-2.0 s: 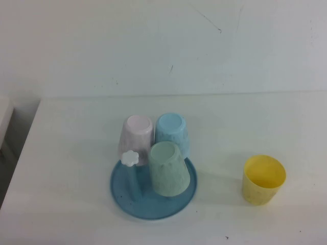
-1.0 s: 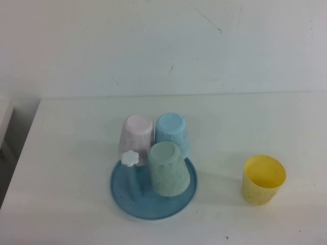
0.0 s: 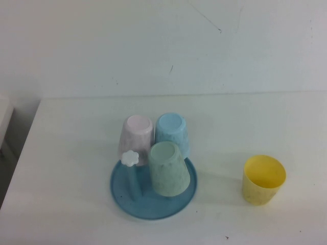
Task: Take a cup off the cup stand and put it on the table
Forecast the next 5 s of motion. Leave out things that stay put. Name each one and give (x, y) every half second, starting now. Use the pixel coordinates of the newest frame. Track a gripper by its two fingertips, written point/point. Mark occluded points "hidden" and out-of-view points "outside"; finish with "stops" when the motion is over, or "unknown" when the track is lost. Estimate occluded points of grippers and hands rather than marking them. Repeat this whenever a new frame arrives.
robot's left gripper: outside outside outside outside outside outside outside (39, 97)/(39, 97) (109, 112)/(109, 112) (114, 115)/(143, 129) (124, 116)/(154, 129)

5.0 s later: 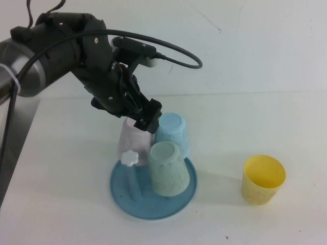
pink cup: (136, 140) (136, 140) (134, 132) (129, 109) (262, 44) (323, 8) hidden hidden hidden hidden (304, 143)
robot's left gripper: (124, 116)/(154, 129) (125, 126)/(153, 139) (126, 128)/(149, 138) (114, 89)/(140, 101) (220, 29)/(251, 17) outside outside outside (301, 116)/(303, 117) (181, 185)/(181, 185) (96, 213)/(96, 214)
robot's right gripper: outside outside outside outside outside outside outside outside outside outside (312, 124)/(313, 123)

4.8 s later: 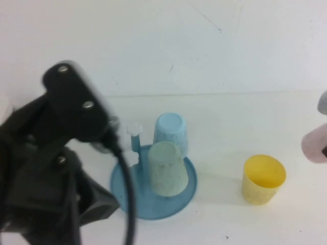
pink cup: (321, 142) (280, 143) (238, 143) (230, 143) stops
robot's left gripper: (114, 207)/(114, 208) outside outside (75, 227)/(75, 227) (50, 178)/(51, 178) (50, 177)/(50, 177) (51, 178)/(51, 178) (49, 184)/(49, 184) (48, 186)/(48, 186) outside outside
robot's right gripper: outside (251, 120)/(251, 119) (228, 150)/(229, 148) (218, 125)/(226, 115) (279, 29)/(279, 29) outside outside outside outside stops

